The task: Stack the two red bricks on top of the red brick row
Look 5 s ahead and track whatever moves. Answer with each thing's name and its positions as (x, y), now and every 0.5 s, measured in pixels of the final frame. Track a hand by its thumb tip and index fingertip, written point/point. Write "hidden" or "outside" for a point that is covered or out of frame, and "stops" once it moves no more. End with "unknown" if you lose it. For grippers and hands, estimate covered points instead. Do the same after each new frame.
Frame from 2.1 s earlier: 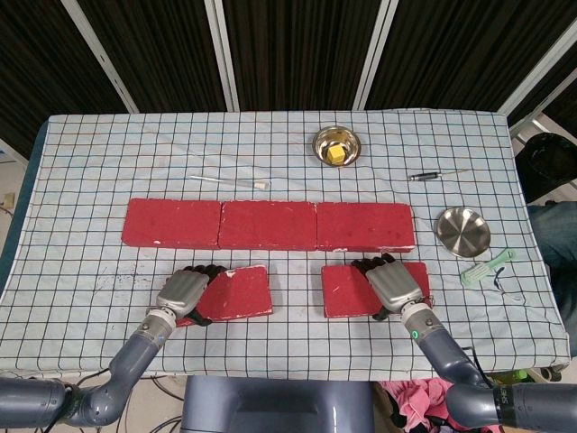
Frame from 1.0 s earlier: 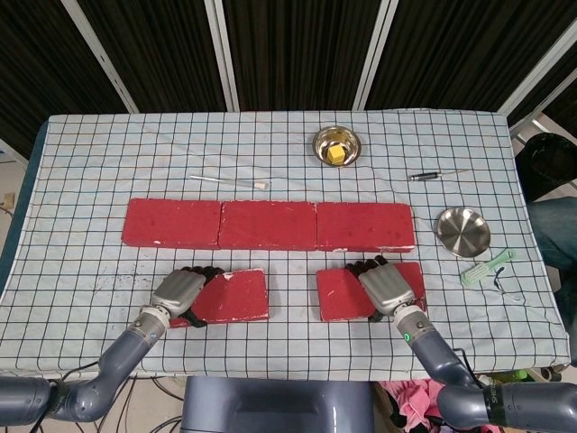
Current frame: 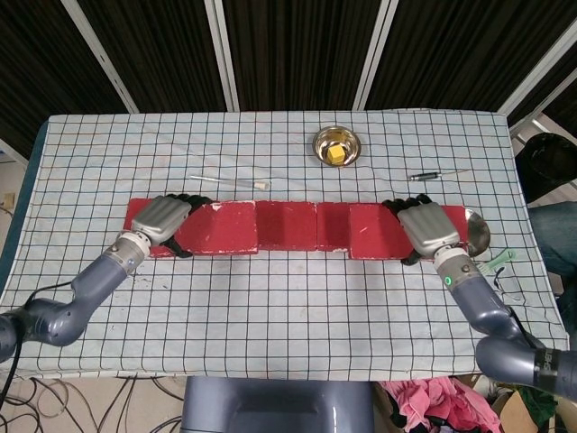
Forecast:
red brick: (204, 229) (213, 206) (210, 206) (206, 208) (201, 210) (199, 212) (203, 214) (205, 215) stops
red brick: (408, 232) (361, 213) (341, 218) (327, 219) (317, 219) (319, 217) (318, 218) stops
left robot hand: (191, 254)/(212, 201) (202, 228)/(222, 180) (200, 229)/(220, 180) (196, 232)/(216, 183) (189, 234)/(211, 185) (188, 234)/(209, 187) (191, 235)/(214, 189) (194, 235)/(216, 189) stops
right robot hand: (401, 262)/(382, 204) (355, 237)/(338, 185) (336, 241)/(319, 191) (324, 243)/(307, 192) (314, 242)/(296, 192) (315, 241)/(298, 190) (314, 241)/(297, 191) (313, 241)/(296, 191) (312, 241)/(295, 191) stops

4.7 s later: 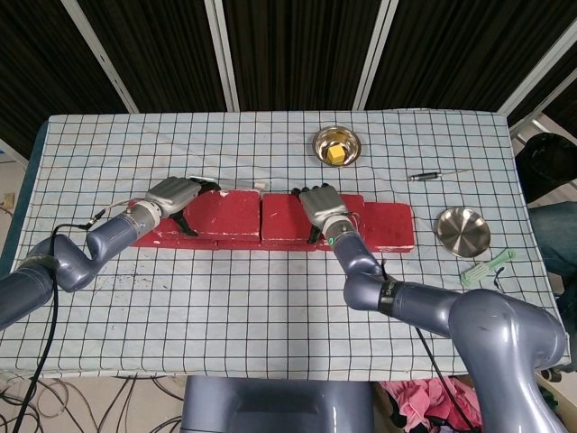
right robot hand: (308, 243)/(292, 192) (309, 243)/(293, 193) (310, 243)/(294, 193) (310, 243)/(294, 193) (310, 243)/(294, 191) (313, 243)/(297, 189) (313, 243)/(296, 189) (311, 243)/(295, 188) (309, 243)/(292, 188) (306, 241)/(290, 186) (301, 239)/(285, 181)

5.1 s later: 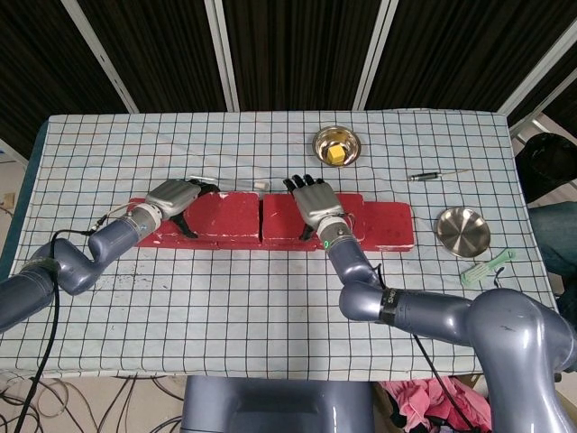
right robot hand: (300, 238)/(284, 180) (311, 227)/(298, 166) (317, 226)/(307, 165) (320, 226)/(309, 165) (321, 227)/(311, 167) (323, 227)/(313, 167) (325, 227)/(316, 167) (326, 227)/(318, 167) (328, 227)/(320, 166) stops

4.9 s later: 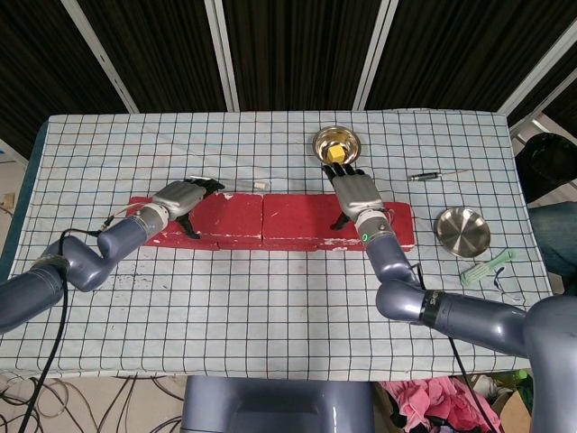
left robot hand: (199, 237)/(225, 187) (174, 233)/(200, 180) (146, 233)/(173, 179) (120, 255)/(143, 199) (120, 272)/(142, 217) (133, 276)/(157, 223) (134, 278)/(158, 225) (137, 280)/(160, 227) (137, 281)/(160, 228) (112, 281)/(133, 226) (88, 290)/(99, 229)
right robot hand: (330, 226)/(323, 166) (336, 228)/(329, 166) (343, 229)/(337, 166) (355, 229)/(352, 165) (362, 231)/(359, 167) (366, 230)/(365, 166) (369, 230)/(368, 166) (371, 231)/(371, 167) (372, 232)/(372, 168) (375, 232)/(375, 168) (428, 258)/(428, 188)

